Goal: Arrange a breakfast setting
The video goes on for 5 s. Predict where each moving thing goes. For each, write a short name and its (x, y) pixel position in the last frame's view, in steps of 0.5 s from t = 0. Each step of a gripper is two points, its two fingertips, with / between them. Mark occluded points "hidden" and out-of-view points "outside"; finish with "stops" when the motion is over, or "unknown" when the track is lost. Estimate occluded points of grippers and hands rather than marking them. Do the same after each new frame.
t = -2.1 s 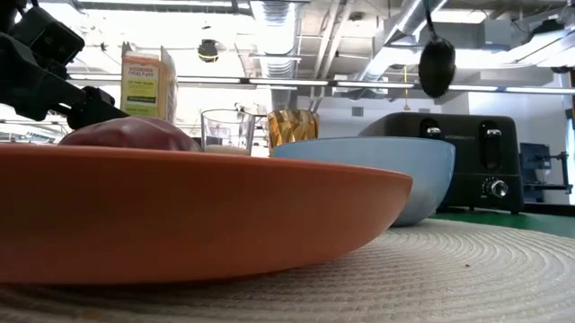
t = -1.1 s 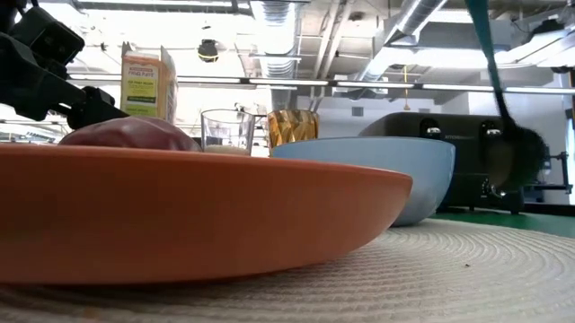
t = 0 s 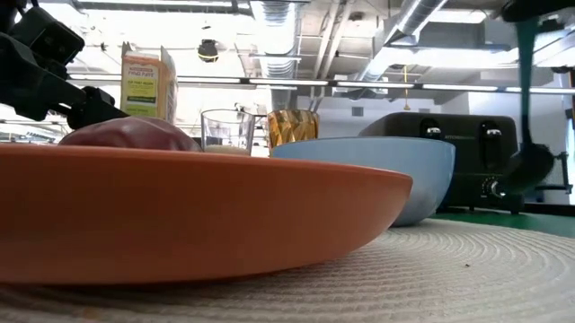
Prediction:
metal spoon with teal handle: (528, 117) (527, 105) (527, 94) (533, 103) (528, 141) (493, 181) (501, 206) (505, 222) stops
robot's right gripper: (499, 13)/(497, 13) (488, 76)/(486, 75) (473, 78)/(470, 79) (475, 58)/(471, 58) (525, 137)/(516, 135) (466, 178)/(459, 177) (470, 171)/(455, 168) (471, 127)/(457, 125) outside (449, 100)/(460, 112) (442, 182)/(442, 182)

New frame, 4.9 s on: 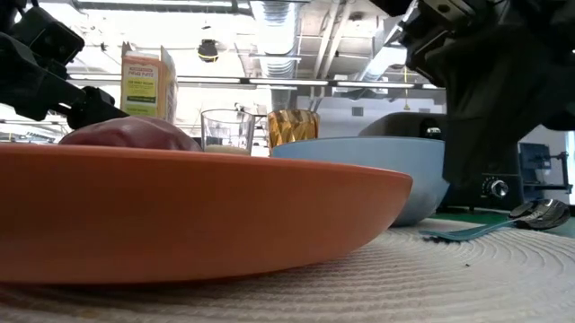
metal spoon with teal handle: (505, 222) (505, 222) (505, 222) (531, 229) (545, 234) (546, 235) (552, 230) (563, 223) (567, 218) stops
light blue bowl: (365, 179) (365, 179) (365, 179) (381, 178) (391, 178) stops
round woven beige placemat: (310, 274) (310, 274) (310, 274) (317, 276) (322, 278) stops
robot's right gripper: (448, 182)/(448, 182) (444, 196)/(445, 196) (447, 224)/(448, 224) (460, 241)/(461, 241) (519, 234)/(519, 234) (520, 237)/(520, 238) (552, 243)/(553, 243) outside outside outside outside

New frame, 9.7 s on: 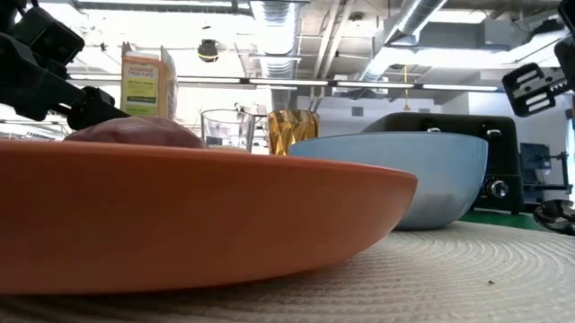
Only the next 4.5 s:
robot's left gripper: (134, 121)/(87, 103) (134, 121)/(87, 103) (134, 121)/(86, 103) (139, 120)/(96, 101) (153, 127)/(130, 113) stops
robot's right gripper: outside outside outside (542, 56)/(537, 59) (470, 72)/(469, 74) (464, 77)/(462, 79) stops

